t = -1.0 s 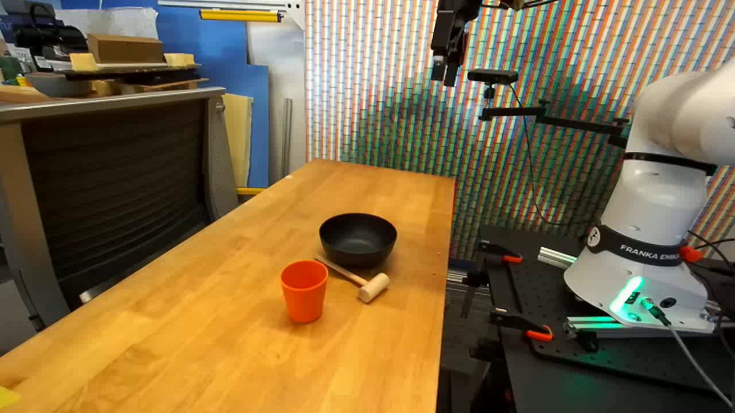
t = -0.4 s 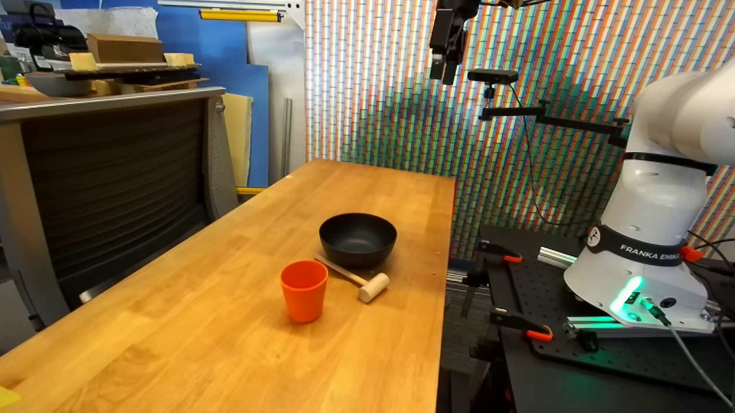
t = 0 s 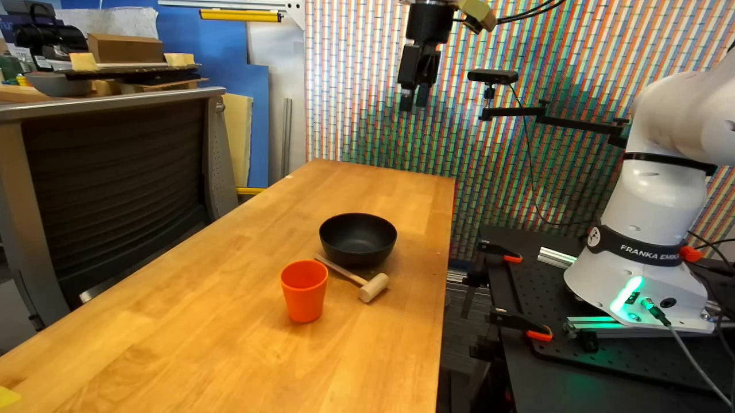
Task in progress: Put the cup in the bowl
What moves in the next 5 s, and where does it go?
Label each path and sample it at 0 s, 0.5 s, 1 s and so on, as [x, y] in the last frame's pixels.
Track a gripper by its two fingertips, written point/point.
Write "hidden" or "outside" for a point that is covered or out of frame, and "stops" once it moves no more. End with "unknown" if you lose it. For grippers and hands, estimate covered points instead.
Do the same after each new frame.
orange plastic cup: [304, 290] [304, 290] [304, 290] [304, 290] [312, 288] [318, 280] [337, 262] [359, 242] [370, 239] stops
gripper: [420, 106]/[406, 112] [380, 153]/[366, 172] [361, 203]/[347, 232] [335, 231]/[316, 264] [333, 260]/[321, 283] [333, 274]/[331, 277] [327, 224]/[326, 225] [370, 201]/[369, 202] [384, 238]/[383, 239] [382, 218]/[369, 228] [381, 150]/[363, 163]

